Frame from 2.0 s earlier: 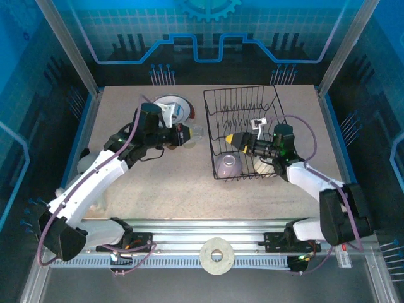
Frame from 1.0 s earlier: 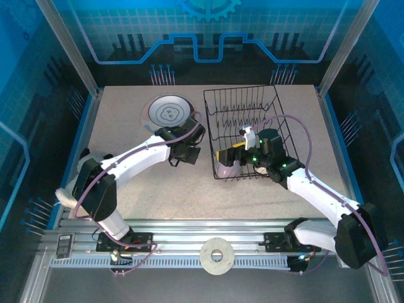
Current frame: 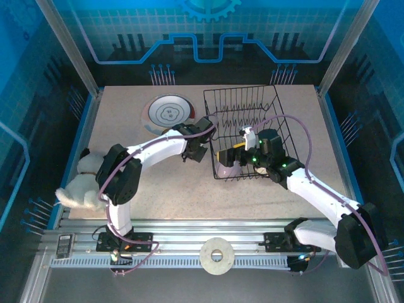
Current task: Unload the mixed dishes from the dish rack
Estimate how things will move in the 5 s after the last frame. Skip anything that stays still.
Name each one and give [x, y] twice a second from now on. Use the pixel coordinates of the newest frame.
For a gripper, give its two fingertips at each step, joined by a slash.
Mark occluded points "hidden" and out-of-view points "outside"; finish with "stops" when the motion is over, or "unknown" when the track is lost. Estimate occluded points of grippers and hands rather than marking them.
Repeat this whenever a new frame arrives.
lilac bowl: [229, 166] [229, 166] [229, 166] [229, 166] [229, 166] [229, 166] [229, 166] [229, 166] [230, 163] [236, 153] [241, 150]
robot's left gripper: [192, 153]/[192, 153] [189, 151]/[194, 153] [185, 148]/[197, 154] [177, 141]/[198, 150] [162, 153]/[184, 157] [157, 164]/[177, 169] [169, 174]/[186, 176] [167, 174]/[184, 177] [167, 174]/[184, 177] [169, 175]/[185, 178] [184, 173]/[199, 176]
robot's right gripper: [218, 153]/[234, 148] [218, 153]/[234, 148] [219, 153]/[234, 148] [219, 152]/[235, 147] [222, 150]/[238, 145] [230, 153]/[249, 151] [225, 162]/[244, 158] [222, 163]/[240, 158] [224, 158]/[239, 154] [236, 144]/[251, 144] [238, 141]/[253, 141]

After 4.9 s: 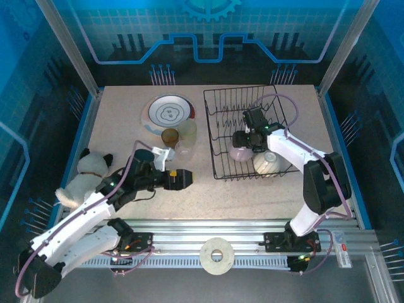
lilac bowl: [241, 150] [241, 149] [242, 149] [250, 145] [253, 145] [251, 146] [248, 147] [246, 148] [245, 148] [240, 148] [239, 148]
robot's left gripper: [178, 174]/[194, 176] [215, 164]/[229, 169] [226, 159]/[235, 160] [223, 161]/[233, 163] [221, 161]/[231, 163] [211, 159]/[221, 161] [207, 158]/[220, 161] [216, 146]/[232, 149] [224, 150]/[240, 151] [220, 147]/[235, 146] [219, 149]/[233, 146]
robot's right gripper: [237, 142]/[252, 142] [236, 140]/[255, 140] [236, 143]/[255, 143] [246, 138]/[264, 140] [251, 143]/[269, 147] [250, 145]/[268, 148] [252, 139]/[268, 143] [251, 139]/[265, 143] [245, 140]/[258, 144] [240, 140]/[253, 144] [241, 138]/[254, 144]

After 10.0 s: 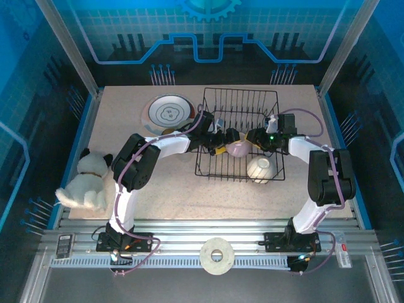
lilac bowl: [239, 145] [238, 144] [237, 143] [238, 140] [241, 139] [242, 138] [243, 139] [243, 141] [242, 141] [240, 138] [233, 125]
robot's left gripper: [225, 149]/[239, 140] [225, 148]/[238, 139] [228, 147]/[240, 137] [230, 145]/[236, 137] [232, 144]/[236, 139] [241, 142]/[243, 139] [244, 137]/[245, 136] [245, 135]/[245, 135] [245, 136]/[245, 135] [244, 133]/[244, 132] [239, 128]/[240, 128]
robot's right gripper: [246, 138]/[252, 143] [247, 137]/[251, 141] [247, 137]/[251, 140] [248, 135]/[251, 138] [249, 133]/[252, 136] [251, 131]/[255, 135] [253, 134]/[256, 137] [253, 136]/[257, 139] [253, 136]/[260, 143] [252, 134]/[264, 144] [253, 133]/[267, 144]

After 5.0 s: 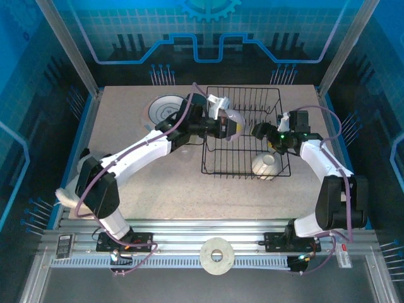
lilac bowl: [232, 124] [226, 134] [220, 140] [219, 139] [220, 139] [219, 140] [219, 141] [223, 143] [235, 140] [260, 127] [286, 120]
robot's left gripper: [239, 128]/[240, 128] [223, 146]/[223, 147] [219, 156]/[219, 158] [219, 154]/[218, 155] [219, 154]/[218, 156] [220, 155]/[219, 156] [220, 155]/[219, 157] [223, 146]/[221, 159] [227, 135]/[226, 158] [210, 124]/[225, 150] [177, 133]/[198, 150]
robot's right gripper: [253, 133]/[267, 144] [253, 127]/[270, 135] [239, 128]/[259, 128] [225, 140]/[242, 133] [230, 139]/[241, 134] [232, 138]/[237, 136] [233, 138]/[236, 137] [237, 141]/[238, 140] [245, 139]/[247, 139] [262, 132]/[264, 132] [298, 129]/[299, 130]

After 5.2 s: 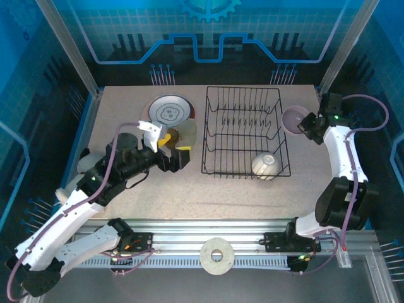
lilac bowl: [295, 120] [297, 131] [295, 134] [298, 135] [300, 136] stops
cream striped bowl: [266, 166] [265, 166] [265, 166] [265, 166] [265, 166] [265, 166] [266, 165] [267, 165] [267, 163] [260, 156] [251, 150]
robot's left gripper: [171, 137]/[190, 148] [165, 151]/[180, 153] [167, 153]/[180, 155] [168, 154]/[181, 156] [168, 154]/[181, 156] [183, 157]/[195, 158] [208, 155]/[221, 155] [215, 157]/[228, 156] [219, 154]/[231, 154] [222, 154]/[233, 154] [224, 154]/[236, 153]
robot's right gripper: [304, 130]/[306, 131] [305, 142]/[305, 143] [303, 144]/[304, 145] [308, 148]/[309, 149] [306, 142]/[311, 150] [305, 120]/[318, 134] [258, 142]/[281, 146] [259, 161]/[281, 163] [258, 162]/[277, 163] [255, 156]/[271, 157] [244, 150]/[261, 151]

